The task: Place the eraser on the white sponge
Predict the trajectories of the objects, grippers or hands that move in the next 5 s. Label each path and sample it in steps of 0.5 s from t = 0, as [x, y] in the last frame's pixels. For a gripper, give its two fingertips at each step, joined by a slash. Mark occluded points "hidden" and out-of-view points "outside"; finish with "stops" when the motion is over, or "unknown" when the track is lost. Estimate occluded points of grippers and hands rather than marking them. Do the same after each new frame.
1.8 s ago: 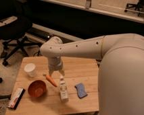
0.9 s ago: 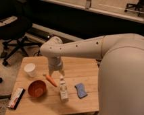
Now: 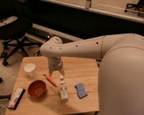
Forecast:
robot's right gripper: [50, 75]/[64, 74] [44, 76]/[59, 75] [24, 80]/[42, 79] [5, 83]/[24, 79] outside/[14, 84] outside/[15, 84] outside/[15, 84] [4, 81]/[23, 79] [5, 81]/[23, 79] [2, 88]/[19, 84] [6, 92]/[21, 89]

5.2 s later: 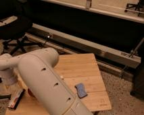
black eraser with white label: [16, 99] [16, 99] [16, 96] [16, 91] [36, 88] [57, 88] [70, 89] [79, 92] [79, 92] [78, 93] [79, 94]
robot's right gripper: [8, 93]/[23, 90] [14, 95]/[27, 93] [15, 96]/[19, 96] [19, 86]/[20, 86] [39, 80]/[40, 81] [63, 82]/[64, 82] [74, 83]/[75, 83] [84, 86]/[85, 87] [84, 87]/[84, 88] [79, 86]/[85, 89] [76, 85]/[90, 91]

